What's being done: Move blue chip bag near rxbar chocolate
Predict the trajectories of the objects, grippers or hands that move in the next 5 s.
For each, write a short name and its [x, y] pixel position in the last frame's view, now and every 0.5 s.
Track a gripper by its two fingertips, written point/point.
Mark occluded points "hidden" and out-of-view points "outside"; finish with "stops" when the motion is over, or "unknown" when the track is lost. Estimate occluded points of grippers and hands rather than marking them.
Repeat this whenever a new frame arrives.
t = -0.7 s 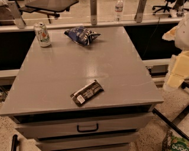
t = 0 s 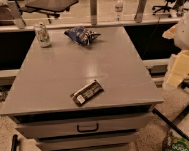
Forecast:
robot gripper: [166, 88]/[163, 35] [153, 68]/[156, 18] [137, 47]/[144, 6] [120, 32]/[127, 0] [107, 31]/[116, 1] [100, 34]/[110, 4] [94, 42]/[103, 12] [90, 48]/[97, 18] [86, 49]/[93, 22] [83, 47]/[89, 26] [82, 42]/[86, 30]

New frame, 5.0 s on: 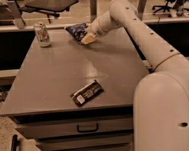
blue chip bag: [81, 34] [84, 34] [88, 34] [92, 34] [98, 35] [102, 39] [101, 47] [99, 54] [97, 58] [96, 61] [98, 66]
robot gripper: [82, 42]/[86, 30] [88, 37]/[90, 29] [93, 32]/[95, 27] [99, 29]/[100, 25] [107, 30]/[108, 26] [112, 33]/[113, 29] [112, 43]/[113, 38] [112, 50]/[112, 45] [111, 54]/[110, 48] [110, 58]/[109, 50] [109, 62]/[108, 47]

